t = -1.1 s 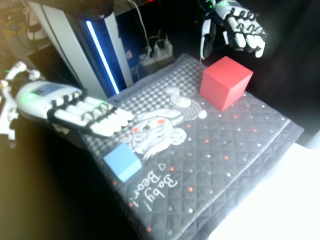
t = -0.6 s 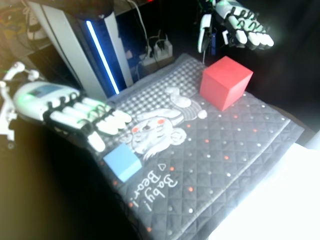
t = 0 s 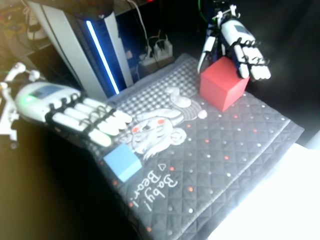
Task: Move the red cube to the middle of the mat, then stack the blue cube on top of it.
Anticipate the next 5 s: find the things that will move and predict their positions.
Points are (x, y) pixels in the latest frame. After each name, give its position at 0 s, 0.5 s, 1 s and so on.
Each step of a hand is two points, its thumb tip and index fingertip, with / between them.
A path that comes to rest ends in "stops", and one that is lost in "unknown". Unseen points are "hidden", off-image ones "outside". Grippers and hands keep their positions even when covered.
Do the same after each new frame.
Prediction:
red cube: (226, 83) (225, 83) (223, 83) (212, 97) (203, 106) stops
blue cube: (122, 163) (122, 163) (122, 163) (122, 163) (122, 163) (123, 163) (123, 163) (124, 163) (130, 150) (154, 133) (184, 104)
left robot hand: (98, 122)/(130, 120) (98, 124)/(130, 122) (98, 124)/(130, 123) (98, 125)/(130, 124) (98, 126)/(130, 125) (99, 131)/(131, 130) (103, 141)/(135, 140) (106, 151)/(140, 150) (113, 142)/(153, 130) (134, 127)/(190, 106) (161, 104)/(233, 62)
right robot hand: (198, 73)/(245, 76) (202, 75)/(235, 83) (198, 71)/(230, 75) (186, 80)/(215, 94) (177, 83)/(211, 103) (177, 69)/(226, 80) (187, 65)/(250, 61) (197, 61)/(273, 42) (202, 61)/(278, 37) (200, 60)/(280, 37) (202, 55)/(282, 37)

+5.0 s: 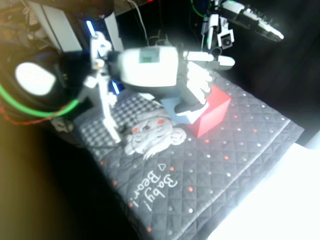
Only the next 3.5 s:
blue cube: (184, 104) (190, 93) (194, 91) (199, 91) (204, 91) stops
left robot hand: (161, 104)/(233, 62) (169, 98)/(231, 58) (173, 95)/(230, 66) (179, 91)/(236, 68) (185, 87)/(241, 70) (184, 84)/(243, 71) (156, 76)/(226, 47) (102, 101)/(161, 82)
right robot hand: (202, 55)/(282, 37) (202, 52)/(283, 36) (202, 51)/(283, 35) (202, 52)/(283, 36) (202, 53)/(283, 36) (201, 57)/(287, 31) (202, 55)/(283, 33) (201, 61)/(286, 29)

